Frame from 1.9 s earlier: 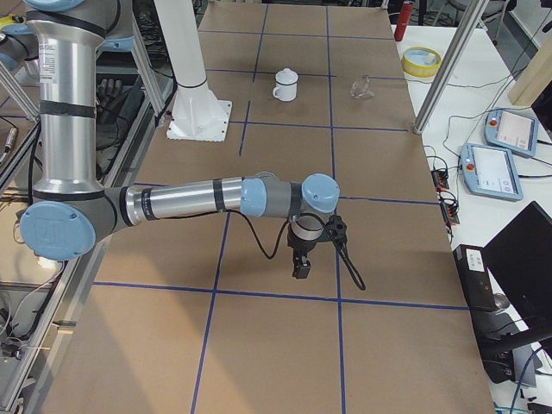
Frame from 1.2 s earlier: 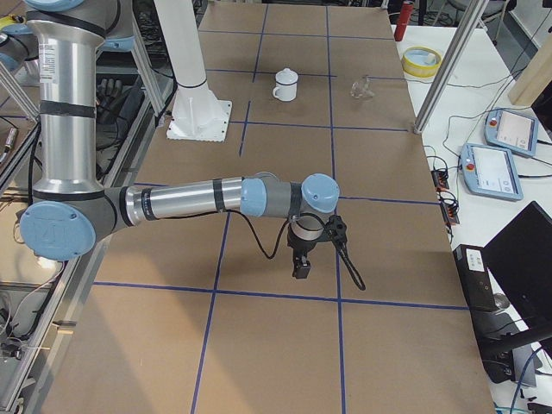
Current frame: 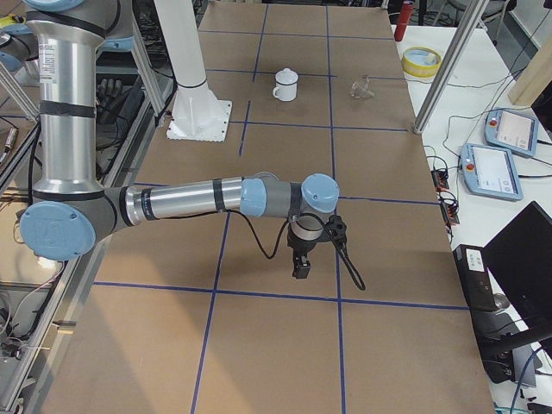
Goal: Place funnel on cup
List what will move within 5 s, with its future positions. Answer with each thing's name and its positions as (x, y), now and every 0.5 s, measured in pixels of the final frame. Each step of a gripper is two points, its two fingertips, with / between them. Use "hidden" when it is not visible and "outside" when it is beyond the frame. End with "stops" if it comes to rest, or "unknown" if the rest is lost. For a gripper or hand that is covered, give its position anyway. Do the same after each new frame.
white lid with knob: (286, 76) (286, 76) (286, 76) (286, 76) (286, 76) (286, 76) (286, 76) (286, 75) (286, 72) (285, 66) (281, 61)
robot's left gripper: outside (314, 26)/(313, 30) (305, 52)/(307, 60) (293, 66)/(296, 75) (286, 71)/(289, 80) (285, 72)/(287, 81) (284, 72)/(286, 81) (283, 73)/(284, 77) (282, 70)/(283, 74) (280, 59)/(280, 62) (276, 57)/(276, 57)

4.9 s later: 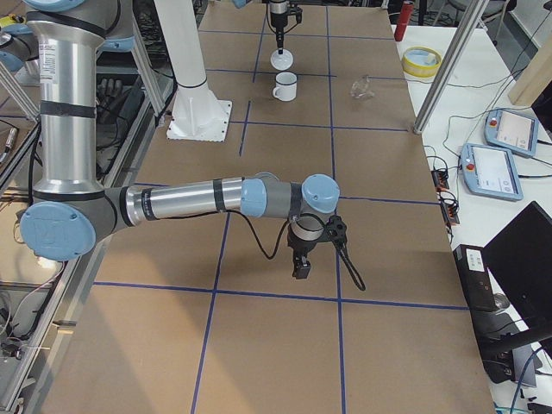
white lid with knob: (282, 59) (279, 69) (276, 77) stops
clear glass funnel: (361, 88) (361, 88) (361, 88) (361, 88) (361, 88) (361, 88) (361, 88) (362, 88) (362, 88) (374, 70) (352, 55)
robot's left gripper: (276, 55)/(276, 56) (281, 65)/(281, 65) (284, 64)/(284, 67) (296, 52)/(299, 59) (309, 52)/(314, 59) (331, 61)/(344, 60) (356, 76)/(372, 69) (357, 85)/(373, 78) (364, 85)/(369, 83) (378, 66)/(378, 66) (352, 48)/(353, 48)

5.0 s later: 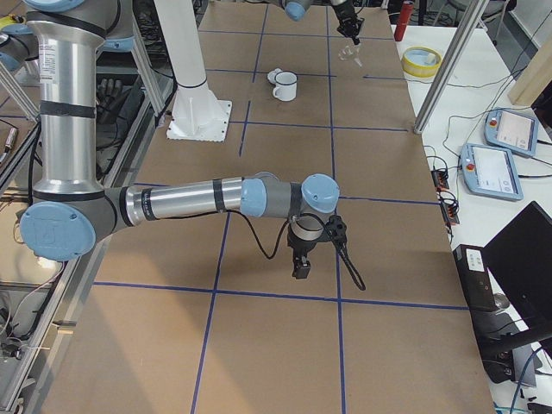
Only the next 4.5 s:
clear glass funnel: (350, 53) (311, 55) (292, 60) (289, 67) (285, 75) stops
robot's left gripper: (348, 47)/(348, 47) (305, 55)/(305, 55) (297, 62)/(298, 63) (291, 80)/(292, 80) (285, 85)/(286, 85) (284, 80)/(289, 86) (304, 49)/(310, 59) (319, 8)/(319, 16) outside outside

